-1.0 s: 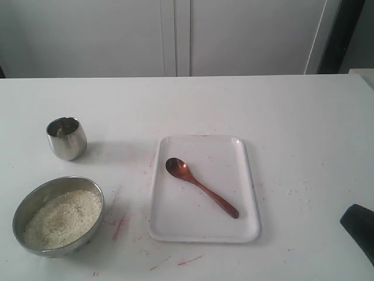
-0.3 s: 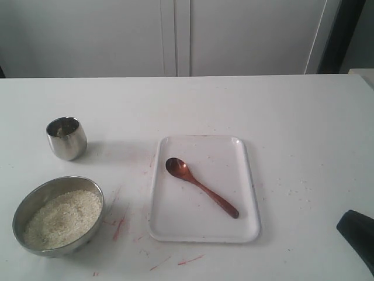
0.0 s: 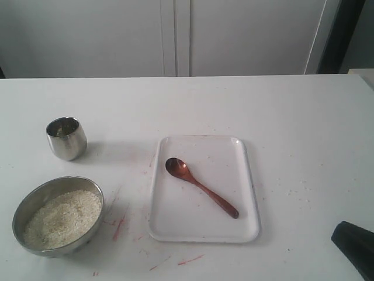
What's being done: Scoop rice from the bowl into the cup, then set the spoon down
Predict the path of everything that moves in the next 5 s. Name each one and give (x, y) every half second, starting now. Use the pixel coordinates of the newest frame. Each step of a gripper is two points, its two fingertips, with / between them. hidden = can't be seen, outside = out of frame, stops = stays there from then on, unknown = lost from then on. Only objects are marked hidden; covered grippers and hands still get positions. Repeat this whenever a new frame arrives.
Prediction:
robot's right gripper: (341, 232)/(341, 232) (347, 248)/(347, 248) (361, 240)/(361, 240) outside outside stops

